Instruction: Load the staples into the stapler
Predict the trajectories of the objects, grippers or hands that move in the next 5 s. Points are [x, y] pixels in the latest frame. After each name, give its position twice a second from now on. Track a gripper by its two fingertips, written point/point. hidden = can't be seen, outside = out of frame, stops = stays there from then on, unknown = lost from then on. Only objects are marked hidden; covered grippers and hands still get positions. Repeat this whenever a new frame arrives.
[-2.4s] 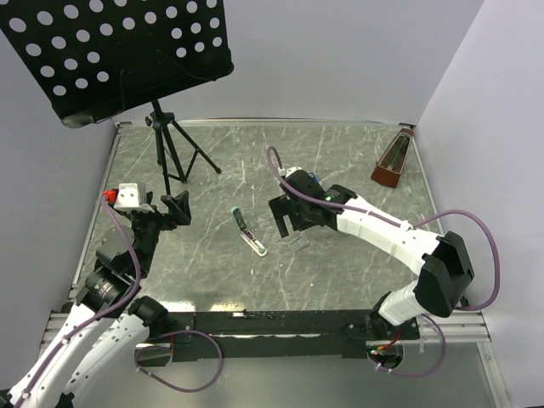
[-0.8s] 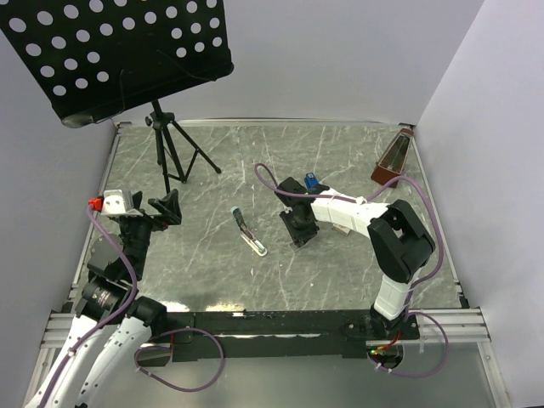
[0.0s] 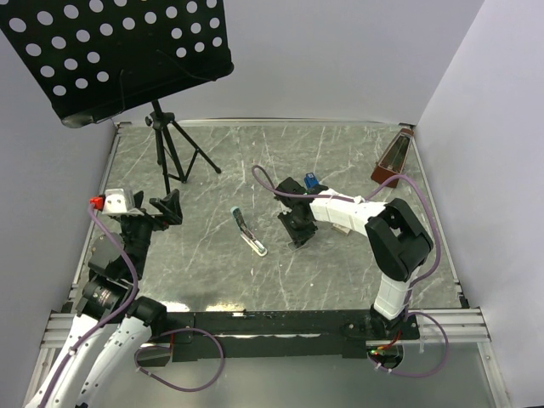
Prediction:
strip of staples: [298, 244] [298, 244] [298, 244] [295, 239] [291, 233] hidden hidden hidden hidden hidden [269, 227]
robot's right gripper: [297, 245]/[301, 243] [296, 245]/[301, 242] [296, 245]/[298, 243] [297, 238]/[299, 237] [284, 227]/[286, 225] [283, 235]/[289, 231] [284, 234]/[292, 230] [283, 232]/[289, 229] [284, 231]/[288, 229] [285, 231]/[287, 229] [277, 226]/[279, 225]

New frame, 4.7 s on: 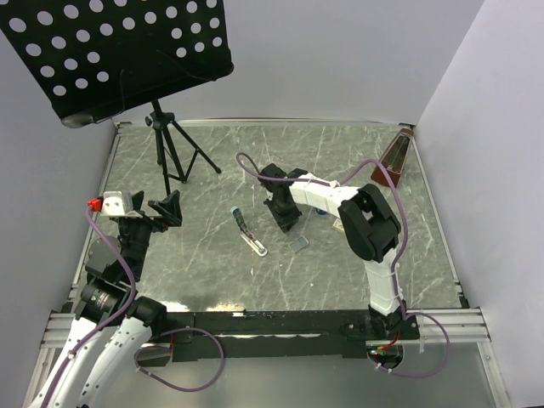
strip of staples: hidden [269, 227] hidden hidden hidden hidden hidden hidden hidden hidden [256, 243]
robot's right gripper: [285, 231]/[287, 229] [267, 224]/[269, 223] [252, 232]/[254, 231] [250, 234]/[252, 233] [250, 235]/[252, 234] [251, 236]/[252, 234] [252, 238]/[254, 237] [252, 238]/[254, 236] [251, 239]/[256, 235] [250, 238]/[258, 233] [251, 234]/[259, 230]

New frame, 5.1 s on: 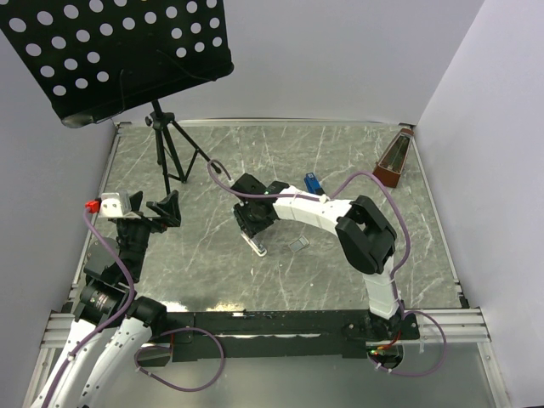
strip of staples: [256, 243] [256, 243] [256, 243] [256, 243] [256, 243] hidden [262, 234] [262, 229] stops
robot's left gripper: [141, 191]/[175, 190] [141, 191]/[175, 190] [141, 191]/[175, 190] [142, 191]/[175, 190] [150, 191]/[182, 192] [171, 192]/[202, 199] [189, 193]/[216, 207] [205, 197]/[228, 216] [215, 209]/[233, 231] [222, 219]/[234, 238] [233, 217]/[240, 231]
robot's right gripper: [251, 234]/[258, 230] [253, 238]/[260, 234] [255, 241]/[263, 236] [258, 241]/[265, 236] [255, 233]/[265, 226] [258, 255]/[267, 246] [269, 242]/[278, 234] [272, 227]/[281, 219] [273, 214]/[290, 203] [268, 216]/[282, 210] [266, 217]/[276, 216]

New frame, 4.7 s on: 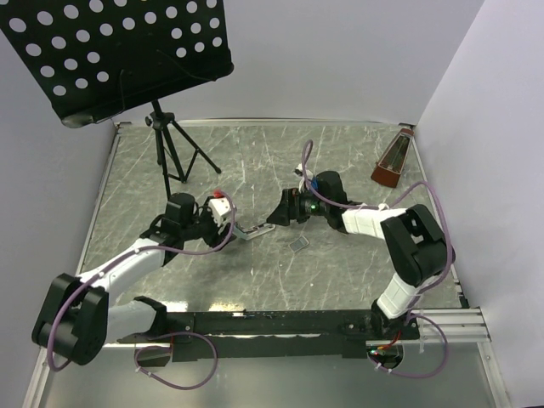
robot's left gripper: [225, 219]/[236, 237] [234, 218]/[241, 231] [237, 219]/[243, 231] [234, 221]/[241, 236] [238, 223]/[242, 230] [242, 221]/[245, 229] [259, 217]/[263, 224] [268, 220]/[272, 227] [264, 220]/[271, 231] [253, 202]/[271, 222] [202, 177]/[232, 190]
robot's right gripper: [268, 219]/[281, 215] [267, 219]/[276, 218] [269, 220]/[275, 220] [269, 220]/[274, 221] [269, 220]/[273, 220] [269, 220]/[271, 220] [269, 220]/[271, 220] [268, 221]/[271, 221] [272, 216]/[280, 216] [273, 213]/[282, 212] [263, 219]/[273, 218]

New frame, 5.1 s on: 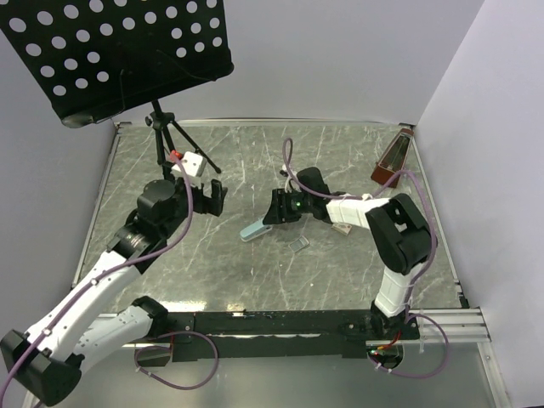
light blue stapler: [257, 229] [257, 229] [257, 229] [257, 229] [267, 219] [282, 207] [300, 200] stops
robot's left gripper: [195, 176]/[226, 188] [183, 185]/[214, 195] [159, 186]/[194, 194] [149, 189]/[185, 195] [148, 189]/[184, 195] [148, 189]/[185, 195] [148, 189]/[185, 195] [148, 189]/[185, 195] [141, 191]/[177, 192] [102, 205]/[134, 190] [81, 214]/[111, 197]
robot's right gripper: [264, 222]/[272, 220] [265, 228]/[272, 227] [260, 215]/[278, 202] [257, 231]/[262, 206] [257, 234]/[259, 218] [287, 207]/[293, 201] [302, 201]/[310, 197] [298, 205]/[307, 201] [286, 198]/[307, 189] [364, 164]/[394, 173] [398, 201]/[427, 211]

